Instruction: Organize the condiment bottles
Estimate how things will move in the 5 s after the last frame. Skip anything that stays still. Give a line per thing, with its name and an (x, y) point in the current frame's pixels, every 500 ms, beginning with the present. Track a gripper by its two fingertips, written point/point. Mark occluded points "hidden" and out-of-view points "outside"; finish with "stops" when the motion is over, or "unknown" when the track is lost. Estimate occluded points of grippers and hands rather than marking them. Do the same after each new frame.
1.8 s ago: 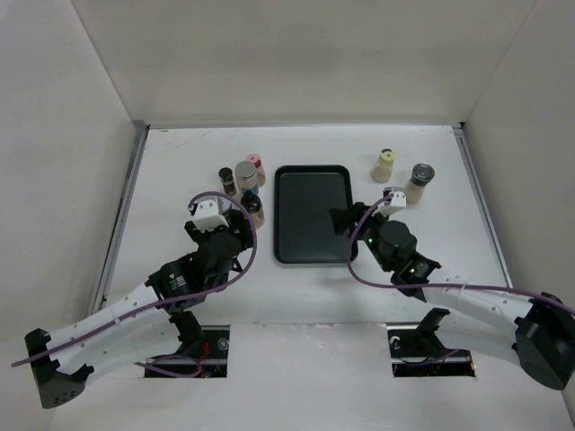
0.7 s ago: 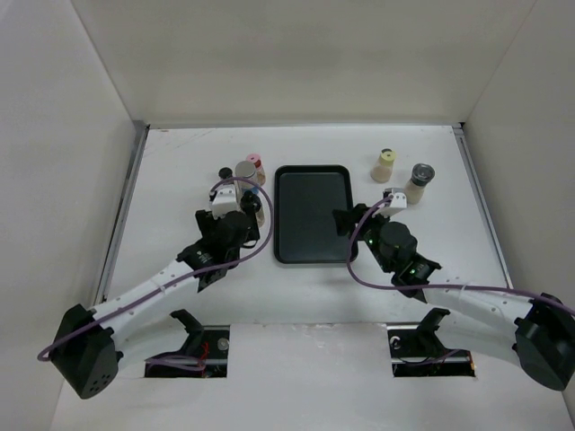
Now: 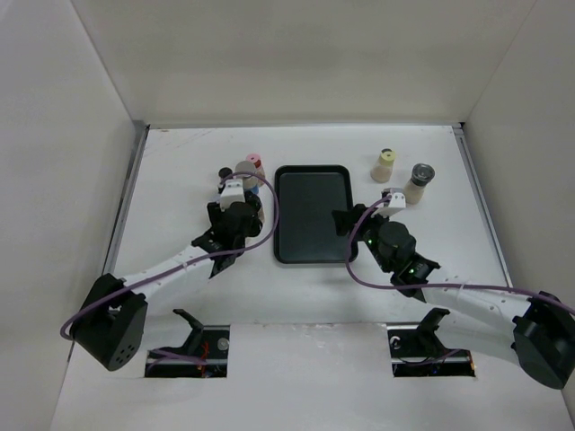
robot's left gripper: (226, 218)/(249, 216) (222, 225)/(243, 223) (268, 194)/(289, 194) (285, 167)/(304, 168) (287, 164)/(305, 165) (287, 158)/(313, 160) (251, 178)/(283, 178) (235, 201)/(262, 200) (243, 201)/(261, 200) (255, 182)/(276, 182) (316, 168)/(335, 170)
robot's right gripper: (334, 210)/(352, 210) (334, 208)/(354, 209) (361, 205)/(367, 206) (363, 202)/(373, 205) (363, 201)/(374, 205) (361, 200)/(376, 205) (365, 203)/(371, 205) (357, 203)/(374, 208) (355, 205)/(371, 210) (358, 202)/(374, 207) (380, 202)/(388, 207)

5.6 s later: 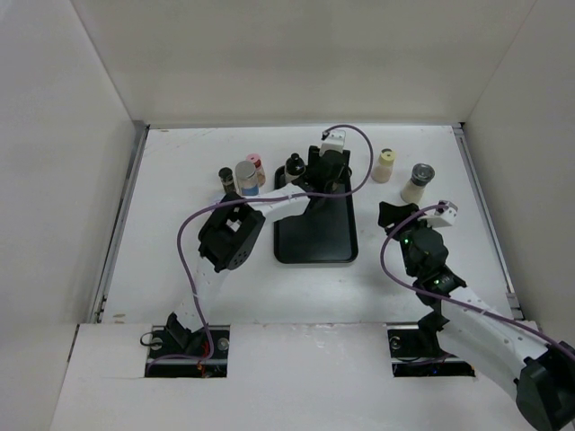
tall jar with blue label: (247, 181) (247, 181) hidden hidden hidden hidden (304, 185) (311, 184) stops
robot's left gripper: (321, 164)/(339, 167) (320, 153)/(348, 157) (248, 145)/(279, 141) (231, 169)/(260, 164) (237, 173)/(255, 170) (240, 167)/(260, 165) (290, 173)/(309, 175) (304, 171)/(323, 174) (300, 167)/(328, 171) (256, 170)/(289, 168) (209, 206)/(239, 198)
robot's right gripper: (382, 202)/(393, 208) (382, 201)/(394, 209) (380, 206)/(388, 210) (365, 207)/(381, 214) (363, 207)/(379, 213) (364, 206)/(379, 212) (374, 202)/(387, 209) stops

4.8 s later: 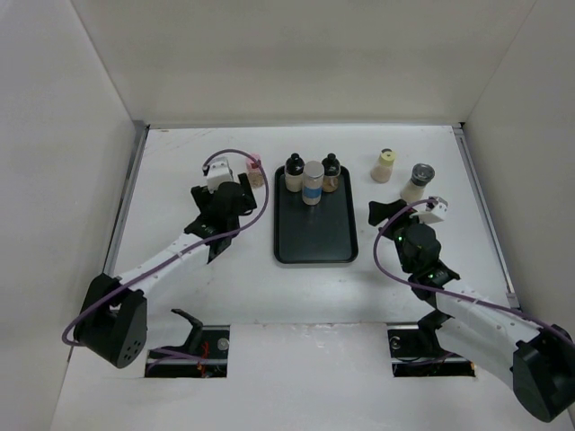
robot's left gripper: (214, 199)/(244, 192) (205, 209)/(233, 199) (212, 207)/(231, 201) (266, 194)/(287, 192) (283, 194)/(302, 194) (280, 192)/(307, 191) (243, 176)/(270, 169) (242, 158)/(266, 153) (248, 162)/(262, 160) (250, 163)/(267, 161) (270, 212)/(286, 214)

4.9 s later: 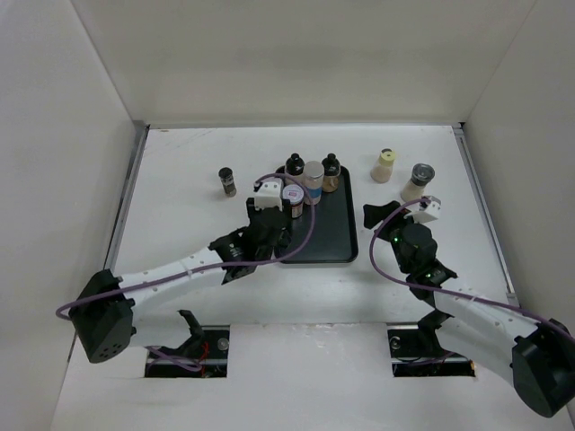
robot's left gripper: (269, 212)/(285, 213) (283, 215)/(299, 217) (283, 211)/(303, 213) (258, 197)/(289, 196) (212, 181)/(238, 172) (218, 177)/(238, 170) (221, 176)/(233, 173) (240, 201)/(254, 200) (277, 229)/(291, 231) (290, 232)/(303, 235) (283, 235)/(301, 239)

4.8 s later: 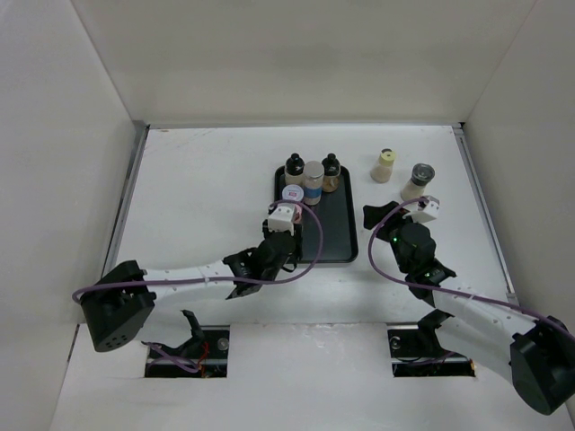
yellow-capped bottle: (384, 166) (384, 166) (384, 166) (384, 166) (384, 166) (384, 166) (381, 173) (355, 194) (344, 224) (341, 234) (342, 236)
robot's left gripper: (287, 234)/(300, 237) (277, 236)/(304, 242) (250, 207)/(285, 209) (215, 222)/(245, 213) (225, 224)/(253, 215) (229, 227)/(256, 218) stops
robot's right gripper: (365, 206)/(382, 213) (364, 206)/(382, 214) (370, 206)/(377, 209) (369, 173)/(389, 181) (380, 152)/(404, 161) (382, 159)/(395, 163) (383, 167)/(397, 171) (355, 189)/(371, 190) (341, 223)/(356, 222) (337, 233)/(352, 233) (337, 236)/(356, 235)

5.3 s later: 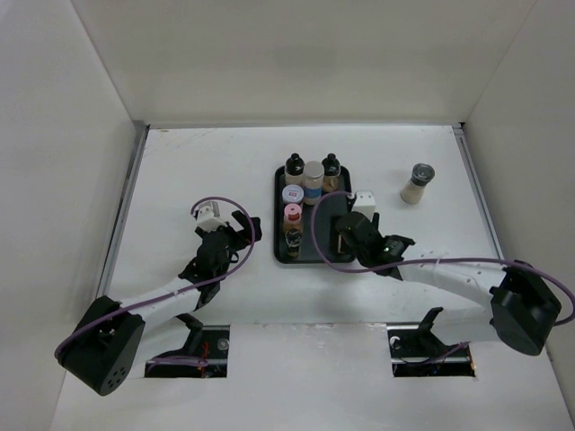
grinder with dark grey lid: (417, 183) (417, 183) (417, 183) (416, 183) (404, 181) (364, 181) (345, 198) (342, 208) stops
robot's right gripper: (333, 236)/(358, 235) (383, 185)/(411, 196) (412, 158)/(439, 171) (412, 163)/(436, 174) (411, 168)/(431, 176) (352, 170)/(373, 172) (336, 192)/(358, 191) (333, 202)/(354, 200) (330, 201)/(358, 200) (373, 177)/(401, 187) (384, 195)/(406, 211)

